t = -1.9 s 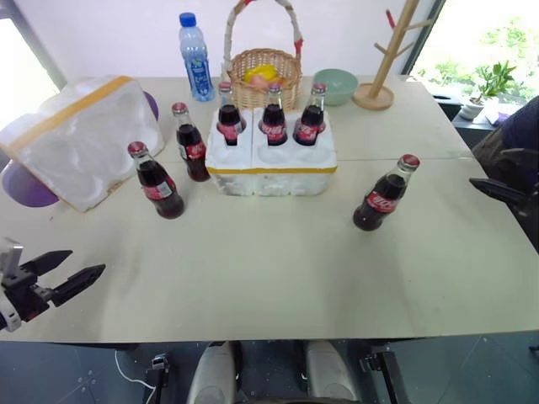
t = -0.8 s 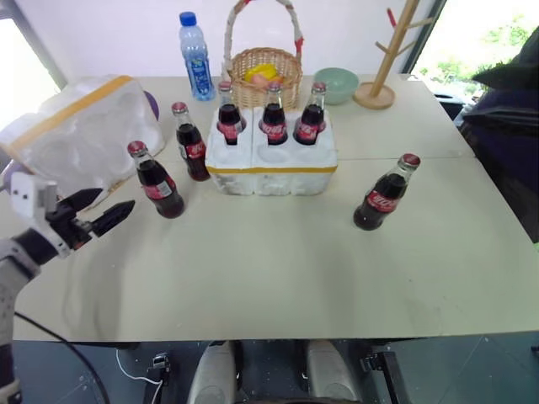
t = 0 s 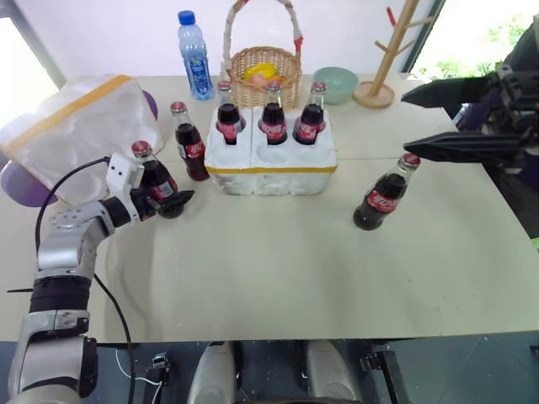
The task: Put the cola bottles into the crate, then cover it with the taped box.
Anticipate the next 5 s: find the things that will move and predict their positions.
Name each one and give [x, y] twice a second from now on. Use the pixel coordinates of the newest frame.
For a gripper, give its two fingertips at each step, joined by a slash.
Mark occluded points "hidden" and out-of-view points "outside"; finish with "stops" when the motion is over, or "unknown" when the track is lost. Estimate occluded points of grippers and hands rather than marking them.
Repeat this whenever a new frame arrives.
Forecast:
glass cola bottle: [159, 183] [173, 175] [255, 104] [279, 115] [276, 135] [276, 139] [278, 139] [280, 140] [285, 139] stops
glass cola bottle: [191, 146] [196, 143] [196, 143] [196, 143] [192, 144] [192, 144] [194, 144] [197, 143] [186, 107] [193, 77] [231, 121]
glass cola bottle: [384, 195] [390, 197] [390, 197] [391, 198] [385, 195] [385, 195] [387, 196] [389, 196] [395, 197] stops
white foam box with yellow tape: [81, 141] [86, 137] [84, 137] [86, 137] [81, 140] [82, 140] [84, 138] [86, 137] [93, 133] stops
left gripper: [167, 175]/[195, 192] [187, 173]/[210, 189] [272, 105]/[293, 114] [287, 121]/[308, 129] [274, 129]/[301, 142] [243, 131]/[272, 144] [209, 133]/[237, 145] [186, 132]/[213, 144] [188, 107]/[211, 118] [205, 88]/[223, 97] [232, 129]/[252, 141]
right gripper: [401, 99]/[403, 146] [394, 110]/[392, 157] [400, 110]/[389, 154] [400, 114]/[384, 155] [395, 115]/[379, 154] [391, 115]/[375, 153] [387, 115]/[370, 153] [382, 118]/[365, 155] [379, 124]/[364, 163] [377, 128]/[362, 168] [382, 136]/[365, 173]

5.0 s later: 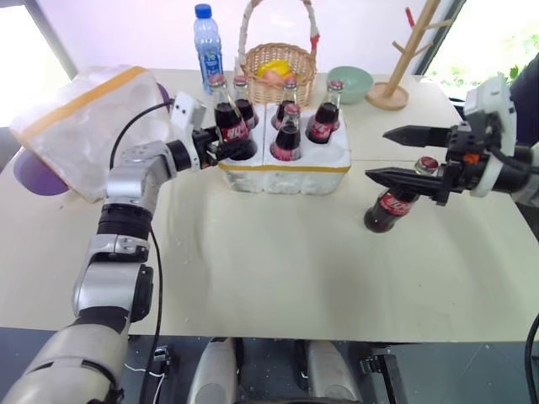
glass cola bottle: [287, 138] [287, 138] [286, 140] [284, 140] [285, 140] [282, 139] [274, 138] [280, 136] [276, 137] stops
glass cola bottle: [231, 121] [241, 136] [241, 139] [237, 139] [238, 139] [235, 139] [226, 138] stops
glass cola bottle: [398, 198] [398, 198] [395, 198] [392, 197] [393, 197] [398, 174] [379, 107] [321, 126] [316, 135] stops
white foam box with yellow tape: [93, 132] [93, 132] [96, 135] [93, 136] [93, 136] [90, 137] [78, 140] [82, 136] stops
left gripper: [232, 129]/[252, 141] [226, 114]/[248, 131] [243, 165]/[248, 200] [265, 170]/[275, 206] [266, 166]/[276, 200] [261, 160]/[273, 195] [242, 155]/[258, 187] [219, 147]/[237, 179] [159, 143]/[179, 176] [89, 153]/[109, 183] [74, 161]/[90, 189]
right gripper: [382, 136]/[365, 173] [397, 124]/[376, 160] [419, 224]/[399, 255] [419, 205]/[391, 216] [407, 194]/[378, 198] [391, 174]/[367, 178] [367, 114]/[344, 121] [330, 126]/[308, 140] [374, 104]/[347, 128] [403, 88]/[381, 123] [401, 94]/[384, 135]

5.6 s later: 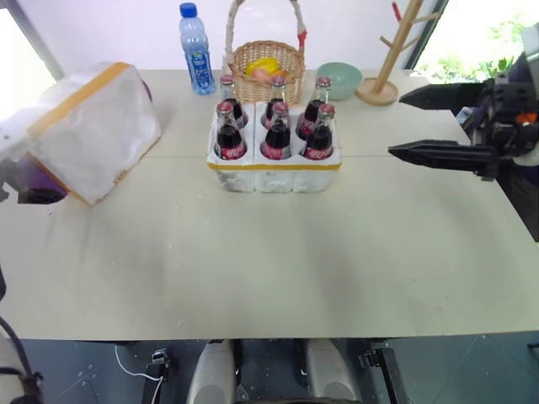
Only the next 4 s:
white foam box with yellow tape: [80, 133] [79, 121] [80, 108] [78, 66] [223, 29] [249, 48] [276, 66] [286, 77] [274, 92]
left gripper: [56, 170]/[67, 195] [53, 159]/[66, 188] [55, 153]/[64, 170] [52, 126]/[57, 135] [145, 55]/[148, 64] [164, 57]/[167, 66] [183, 60]/[185, 68] [191, 65]/[193, 73] [191, 85]/[194, 92]
right gripper: [398, 100]/[387, 150] [398, 104]/[384, 150] [397, 111]/[381, 154] [398, 123]/[381, 162] [399, 130]/[377, 165] [402, 131]/[379, 164] stops

